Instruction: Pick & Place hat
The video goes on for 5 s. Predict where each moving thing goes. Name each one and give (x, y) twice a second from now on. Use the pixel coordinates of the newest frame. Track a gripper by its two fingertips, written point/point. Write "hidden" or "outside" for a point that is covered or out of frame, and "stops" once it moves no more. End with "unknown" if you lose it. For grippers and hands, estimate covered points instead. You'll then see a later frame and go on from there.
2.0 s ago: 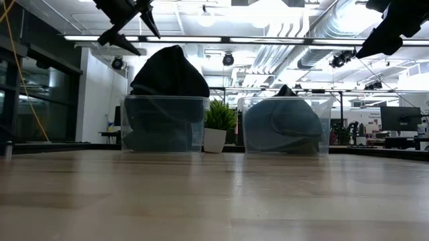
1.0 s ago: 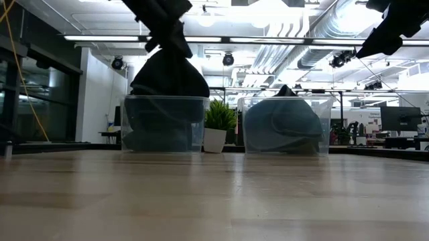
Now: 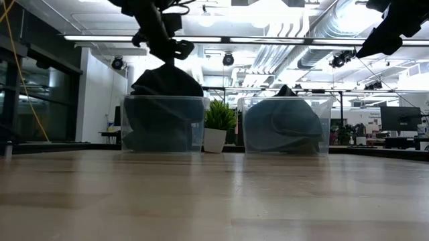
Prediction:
black hat: (166, 96) (164, 103) (164, 110) (166, 112) (168, 108) stops
robot's left gripper: (172, 65)/(172, 65) (160, 85)/(160, 85) (155, 110)/(155, 110) (159, 115)/(159, 115) (170, 93)/(170, 93) (173, 81)/(173, 81) (171, 78)/(171, 78) (170, 38)/(170, 38) (160, 56)/(160, 56) (149, 35)/(149, 35) (129, 25)/(129, 25)

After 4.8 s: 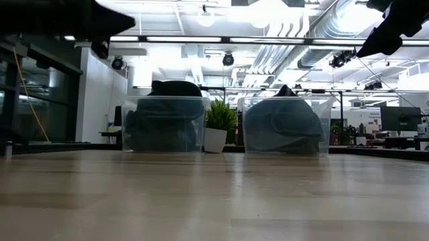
robot's left gripper: (137, 22)/(137, 22) (110, 11)/(110, 11) (106, 41)/(106, 41) (106, 57)/(106, 57) (98, 54)/(98, 54) (90, 52)/(90, 52) stops
robot's right gripper: (364, 46)/(357, 56) (364, 47)/(357, 57) (364, 46)/(357, 56) (364, 46)/(357, 56) (376, 30)/(361, 44) outside/(390, 14) (353, 3)/(341, 17) (336, 34)/(328, 44) (335, 54)/(328, 62) (339, 60)/(330, 66) (340, 59)/(330, 64)

